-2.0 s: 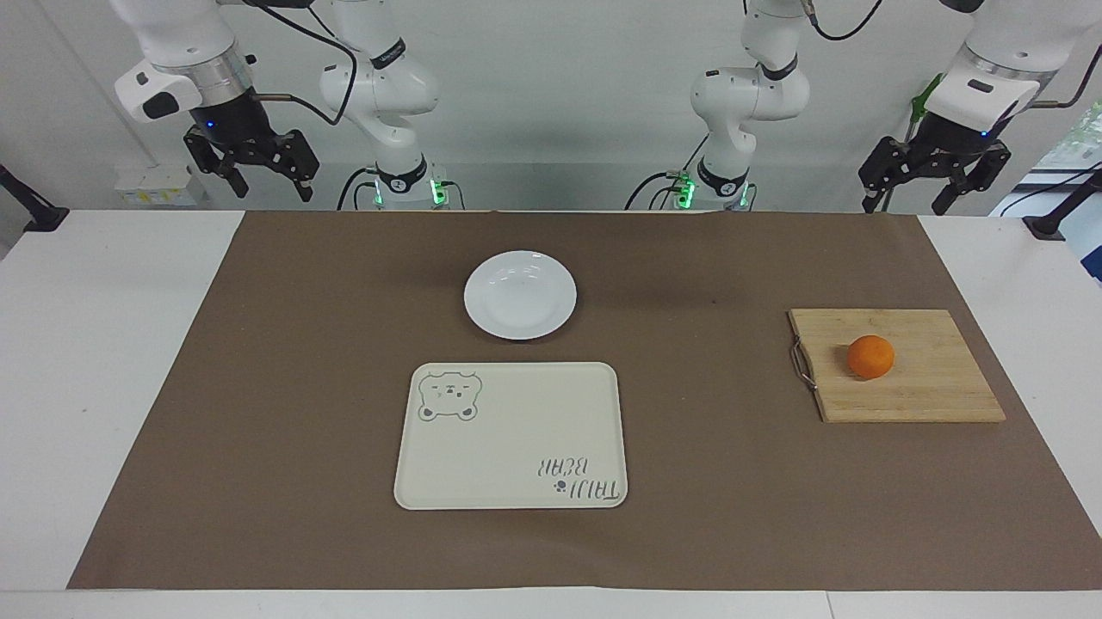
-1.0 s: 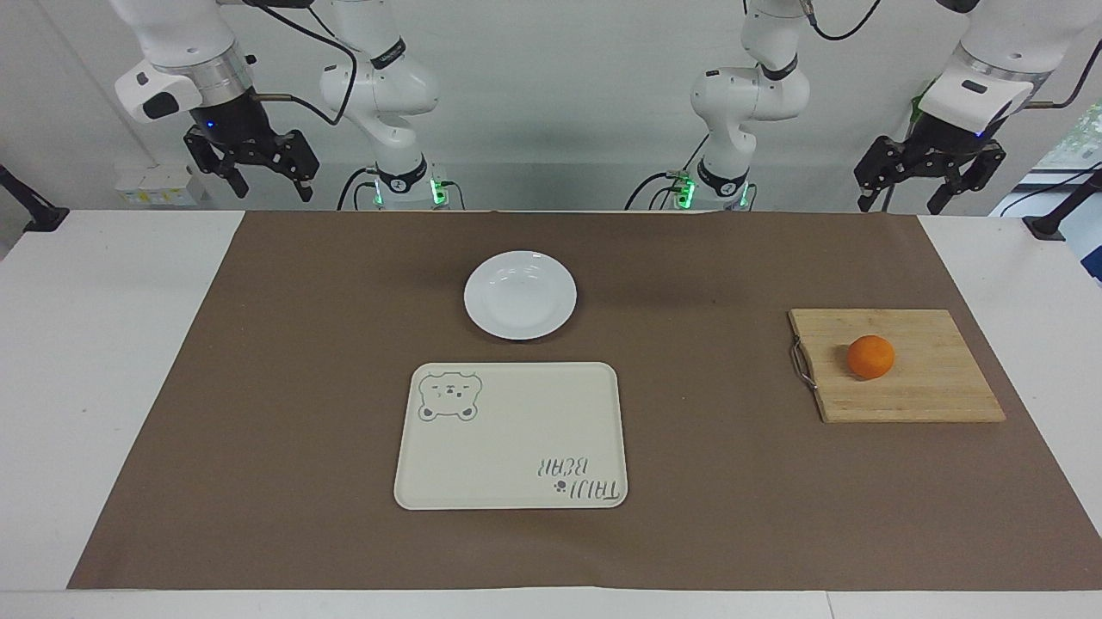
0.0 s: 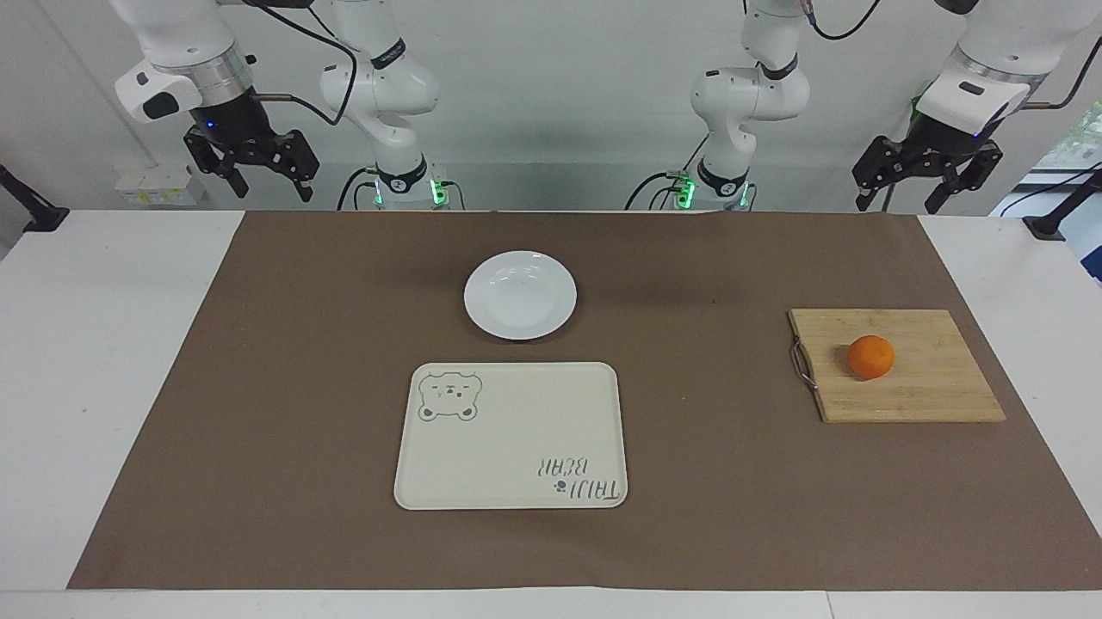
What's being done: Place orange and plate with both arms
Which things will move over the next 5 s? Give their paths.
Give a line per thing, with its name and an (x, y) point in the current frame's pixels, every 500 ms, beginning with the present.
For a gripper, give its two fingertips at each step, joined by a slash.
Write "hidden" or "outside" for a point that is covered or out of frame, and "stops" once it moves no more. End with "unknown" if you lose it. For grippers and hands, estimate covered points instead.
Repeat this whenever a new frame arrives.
orange: (870, 356) (870, 356) (870, 356) (870, 356) (870, 356) (870, 356) (859, 360) (763, 364) (641, 343) (558, 300) (530, 288)
robot's left gripper: (865, 205)/(929, 207) (880, 224)/(943, 226) (894, 273)/(955, 276) (870, 320)/(925, 323) (854, 358)/(903, 360) (852, 363)/(894, 364) (852, 368)/(893, 373) (759, 377)/(801, 387) (611, 343)/(649, 352) (530, 295)/(564, 309) (505, 282)/(537, 297)

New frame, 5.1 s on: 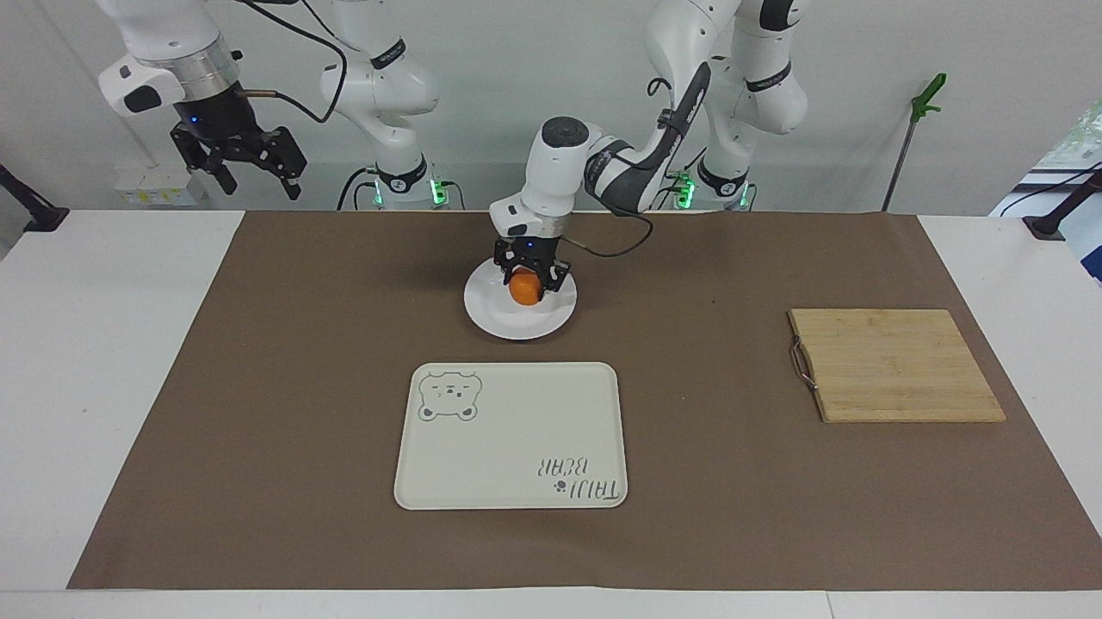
robot's left gripper: (506, 285)/(537, 299) (506, 284)/(547, 302) (541, 295)/(587, 309) (668, 300)/(720, 315) (744, 272)/(802, 283) (797, 214)/(862, 225) (809, 213)/(874, 223) (815, 211)/(879, 219) stops
robot's right gripper: (234, 190)/(293, 195) (235, 188)/(295, 194) (240, 189)/(300, 194) (246, 191)/(308, 193) (289, 212)/(343, 207) (356, 252)/(400, 237) (402, 270)/(434, 251) (421, 286)/(447, 259) (434, 295)/(454, 269) (440, 295)/(459, 270) (460, 292)/(479, 269)

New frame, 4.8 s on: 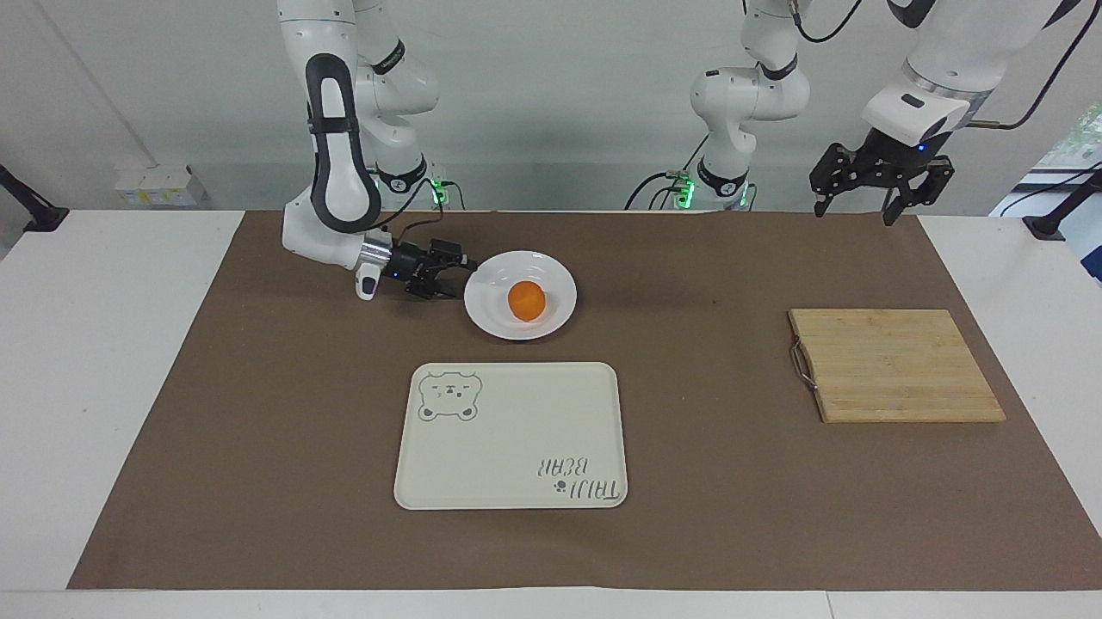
orange: (527, 301) (527, 301) (530, 301) (544, 288) (532, 273) (518, 268) (515, 280) (514, 325) (524, 377) (530, 398) (525, 405)
white plate: (520, 294) (520, 294) (523, 294) (527, 292) (532, 289) (533, 288) (533, 300) (535, 347) (543, 403) (544, 428) (539, 435)
robot's right gripper: (457, 292)/(475, 269) (470, 292)/(489, 269) (478, 291)/(492, 275) (486, 285)/(487, 284) (489, 284)/(489, 284) (489, 279)/(490, 278) (488, 286)/(489, 285) (488, 320)/(488, 319) (495, 381)/(496, 381) (499, 400)/(500, 399) (493, 402)/(494, 402)

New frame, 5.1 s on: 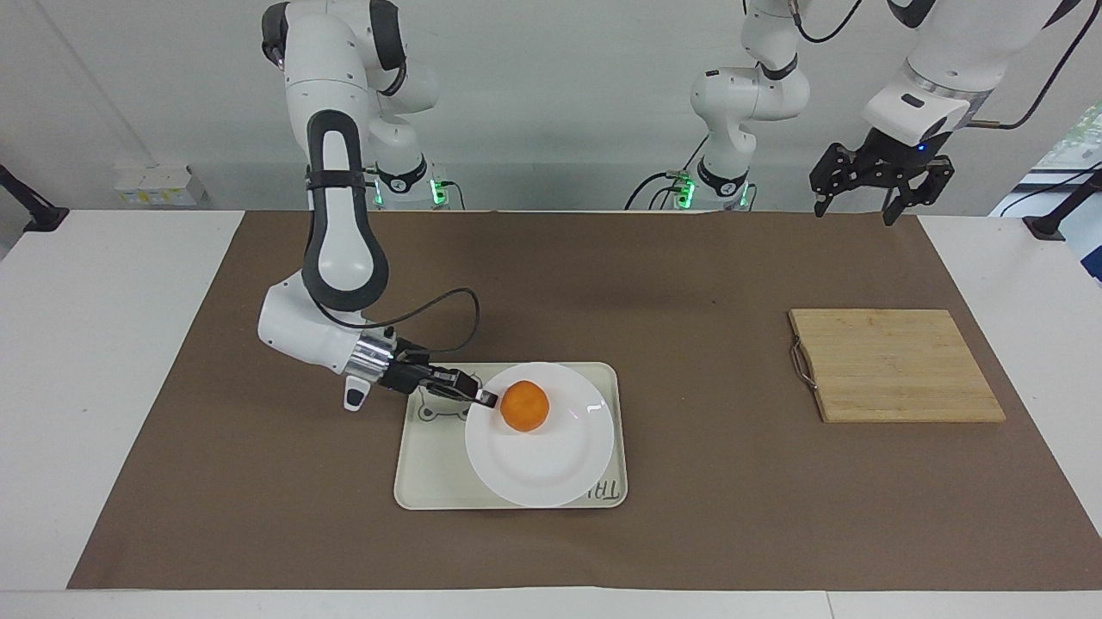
orange: (523, 406) (520, 409) (525, 395) (519, 390) (511, 384) stops
white plate: (539, 435) (531, 440) (537, 422) (531, 416) (524, 411) stops
robot's right gripper: (493, 402)/(494, 402) (486, 408)/(487, 408) (490, 398)/(491, 398) (485, 394)/(486, 394) (478, 391)/(479, 390) (454, 395)/(469, 390) (418, 403)/(454, 388) (383, 384)/(435, 374) (343, 329)/(400, 324) (274, 248)/(335, 247) (233, 189)/(293, 192)

